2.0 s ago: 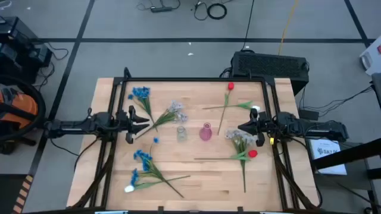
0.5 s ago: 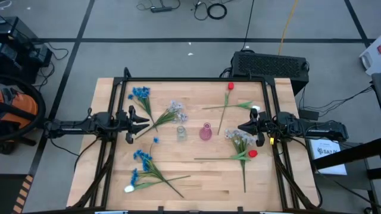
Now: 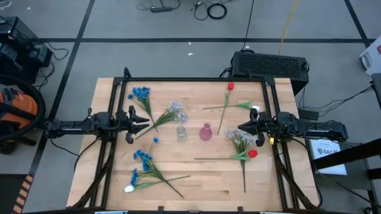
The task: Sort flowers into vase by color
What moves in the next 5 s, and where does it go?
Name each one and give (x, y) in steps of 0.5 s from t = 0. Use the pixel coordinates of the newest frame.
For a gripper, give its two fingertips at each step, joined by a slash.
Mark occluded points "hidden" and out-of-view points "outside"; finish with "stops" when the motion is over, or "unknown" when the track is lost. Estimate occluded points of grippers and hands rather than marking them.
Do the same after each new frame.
robot's right gripper: (238, 127)/(238, 127) (238, 118)/(238, 118) (241, 109)/(241, 109) (242, 104)/(242, 104) (240, 97)/(240, 97) (234, 109)/(234, 109) (238, 126)/(238, 126) (244, 135)/(244, 135) (243, 148)/(243, 148) (234, 159)/(237, 160) (231, 157)/(238, 159)

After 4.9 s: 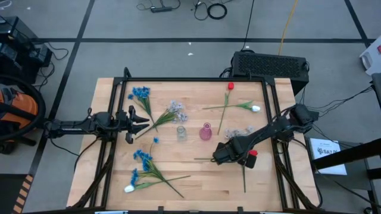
red tulip: (236, 156) (231, 156) (226, 148) (224, 126) (222, 100) (222, 81) (222, 85) (225, 92) (224, 98) (217, 104) (213, 109)
pale lavender flower bunch: (241, 149) (233, 141) (227, 139) stops
robot's right gripper: (232, 158)/(238, 160) (229, 157)/(232, 158) (227, 149)/(228, 149) (241, 121)/(241, 121) (225, 92)/(225, 92) (218, 84)/(218, 84) (222, 85)/(222, 85) (223, 97)/(223, 97) (219, 99)/(219, 99) (212, 105)/(212, 105) (209, 113)/(209, 112)

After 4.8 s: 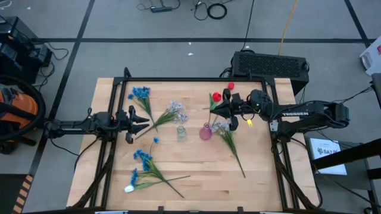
robot's left gripper: (149, 121)/(149, 125) (149, 121)/(149, 125) (149, 121)/(149, 125) (149, 121)/(149, 125) (149, 121)/(149, 125) (149, 121)/(149, 125) (149, 121)/(149, 125) (149, 121)/(149, 125) (149, 114)/(149, 117) (158, 109)/(161, 112) (166, 109)/(170, 111)
robot's right gripper: (209, 110)/(209, 110) (209, 115)/(209, 114) (209, 118)/(209, 116) (210, 120)/(209, 114) (214, 116)/(215, 111) (228, 114)/(232, 112) (235, 117)/(237, 117) (239, 120)/(239, 120) (237, 118)/(237, 118) (242, 106)/(242, 106) (242, 102)/(242, 102)

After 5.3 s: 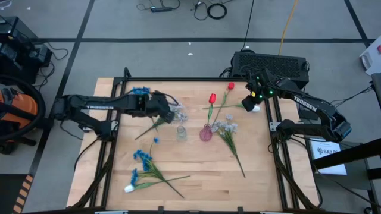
pale lavender flower bunch: (168, 117) (168, 117) (168, 117) (168, 117) (167, 117) (168, 101) (170, 86) (176, 95) (179, 105) (181, 113) (182, 116)
robot's left gripper: (164, 107)/(168, 109) (164, 105)/(167, 107) (165, 115)/(168, 120) (165, 111)/(169, 119) (167, 119)/(168, 120) (171, 101)/(171, 102) (176, 85)/(176, 85) (180, 97)/(181, 97) (182, 103)/(183, 103) (184, 112)/(184, 112) (185, 114)/(186, 115)

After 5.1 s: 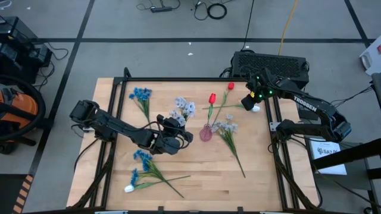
pale lavender flower bunch: (182, 116) (186, 118) (189, 119) (191, 121) (190, 121) (194, 121) stops
robot's left gripper: (185, 115)/(187, 116) (188, 118)/(190, 119) (186, 117)/(192, 122) (182, 116)/(189, 123) (172, 113)/(179, 120) (163, 115)/(170, 120) (151, 115)/(159, 117) (140, 102)/(148, 104) (135, 98)/(144, 100) (136, 101)/(144, 102) (142, 110)/(149, 111)

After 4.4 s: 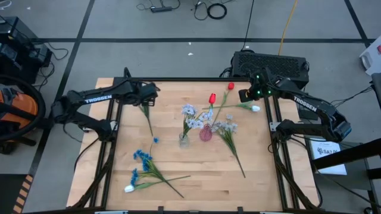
blue flower bunch: (143, 103) (144, 103) (146, 103) (157, 88) (172, 45) (195, 46) (220, 60) (229, 64) (228, 61) (235, 62) (247, 64)
robot's left gripper: (134, 100)/(143, 101) (141, 109)/(149, 110) (145, 112)/(150, 113) (159, 100)/(159, 100) (180, 55)/(181, 55) (208, 48)/(208, 48) (231, 72)/(231, 72) (235, 78)/(235, 78) (234, 74)/(234, 75) (233, 74)/(234, 77) (223, 74)/(225, 81)
robot's right gripper: (243, 97)/(243, 97) (241, 100)/(241, 100) (240, 101)/(240, 101) (241, 100)/(241, 100) (241, 97)/(241, 97) (249, 67)/(249, 67) (253, 81)/(254, 79) (238, 85)/(238, 79) (230, 83)/(230, 78) (231, 81)/(231, 81) (251, 73)/(251, 73)

